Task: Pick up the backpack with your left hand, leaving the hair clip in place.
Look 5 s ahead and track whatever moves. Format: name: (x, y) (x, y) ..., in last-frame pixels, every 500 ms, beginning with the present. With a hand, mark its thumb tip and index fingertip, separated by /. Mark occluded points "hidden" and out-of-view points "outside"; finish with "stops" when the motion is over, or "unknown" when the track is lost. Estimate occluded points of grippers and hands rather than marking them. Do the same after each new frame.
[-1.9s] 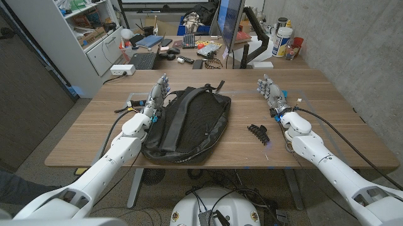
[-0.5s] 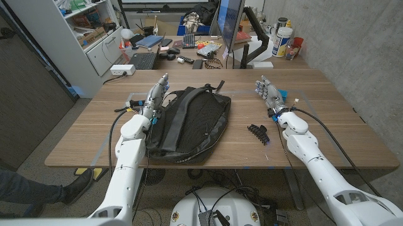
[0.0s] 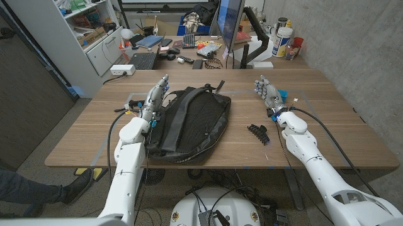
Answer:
left robot hand: (167, 75)/(167, 77) (168, 76)/(168, 78) (170, 76)/(170, 77) (173, 78)/(172, 75) (175, 82)/(174, 78) (176, 87)/(174, 82) (177, 90)/(173, 83) (178, 94)/(173, 85) (181, 97)/(176, 87) (183, 102)/(176, 90) (182, 109)/(175, 96)

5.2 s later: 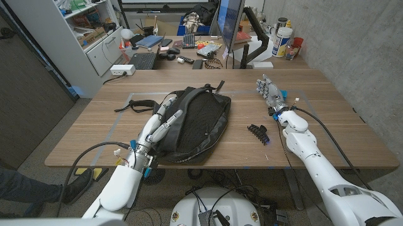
left robot hand: (181, 111)/(174, 98) (181, 115)/(171, 100) (179, 120)/(168, 104) (180, 126)/(167, 106) (182, 133)/(168, 109) (182, 140)/(170, 112) (181, 145)/(170, 116) (179, 150)/(171, 120) (177, 154)/(172, 123) (180, 158)/(176, 127) (183, 159)/(182, 129)
right robot hand: (264, 75)/(258, 80) (261, 74)/(255, 80) (259, 73)/(254, 78) (260, 72)/(254, 77) (260, 70)/(253, 76) (258, 69)/(251, 74) (257, 67)/(250, 73) (257, 66)/(250, 71) (255, 65)/(248, 70) (251, 63)/(244, 69) (248, 60)/(241, 65)

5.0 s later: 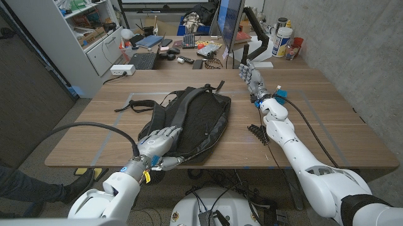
black backpack: (188, 124) (188, 124) (187, 124) (187, 125) (187, 125) (187, 124) (187, 124) (187, 123) (188, 120) (188, 118) (188, 115)
left robot hand: (183, 159)/(182, 129) (181, 161)/(180, 131) (179, 162)/(179, 134) (177, 162)/(177, 136) (175, 162)/(175, 138) (174, 159)/(174, 138) (173, 157)/(173, 138) (172, 153)/(172, 137) (170, 147)/(170, 131) (169, 141)/(169, 126) (167, 134)/(168, 119)
right robot hand: (248, 60)/(241, 65) (249, 60)/(242, 65) (251, 63)/(244, 67) (253, 65)/(246, 70) (255, 68)/(248, 72) (256, 68)/(249, 73) (257, 69)/(250, 73) (258, 69)/(251, 73) (259, 67)/(251, 72) stops

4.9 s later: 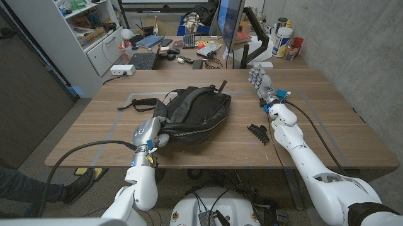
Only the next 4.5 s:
black backpack: (188, 116) (188, 112) (186, 108) (184, 102) (181, 97) (182, 91) (186, 86) (189, 80) (187, 69) (186, 59)
left robot hand: (167, 136)/(169, 121) (163, 128)/(165, 113) (157, 116)/(161, 101) (155, 103)/(159, 88) (154, 90)/(159, 75) (157, 76)/(161, 61) (162, 62)/(167, 45) (166, 47)/(170, 30) (163, 28)/(167, 18) (160, 10)/(164, 5)
right robot hand: (259, 65)/(251, 69) (259, 63)/(251, 68) (261, 63)/(253, 68) (261, 63)/(253, 67) (262, 62)/(254, 67) (263, 62)/(254, 66) (265, 61)/(256, 65) stops

